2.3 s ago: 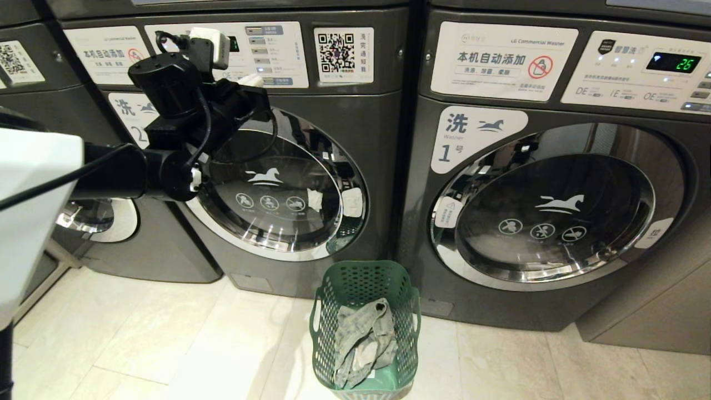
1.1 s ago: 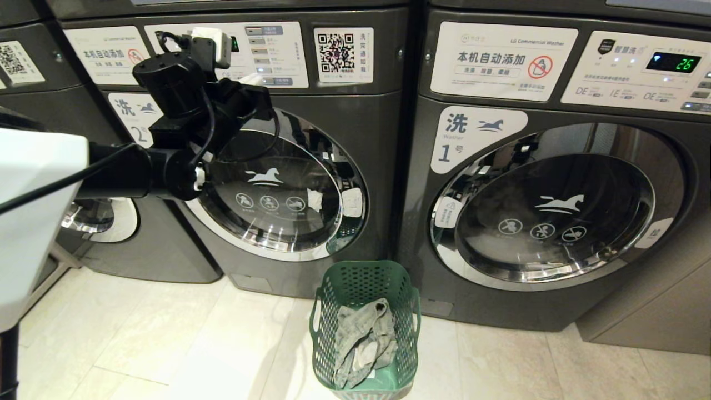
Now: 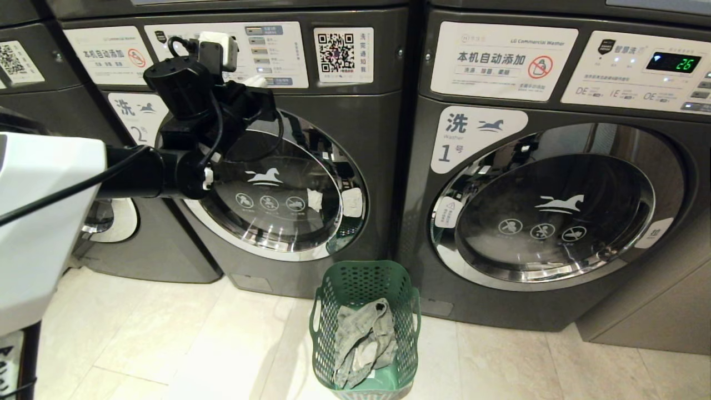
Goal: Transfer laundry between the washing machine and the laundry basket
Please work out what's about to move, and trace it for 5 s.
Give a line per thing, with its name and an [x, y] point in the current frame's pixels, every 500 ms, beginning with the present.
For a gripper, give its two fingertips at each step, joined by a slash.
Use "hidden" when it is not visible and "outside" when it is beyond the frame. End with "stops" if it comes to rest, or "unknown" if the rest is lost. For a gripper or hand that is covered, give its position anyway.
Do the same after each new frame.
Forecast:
robot's left gripper: [255, 79]/[257, 80] [256, 81]/[258, 82] [255, 80]/[257, 81] [250, 90]/[252, 91] [225, 77]/[227, 77] [162, 158]/[165, 158] [142, 274]/[145, 274] [63, 362]/[66, 362] outside outside outside

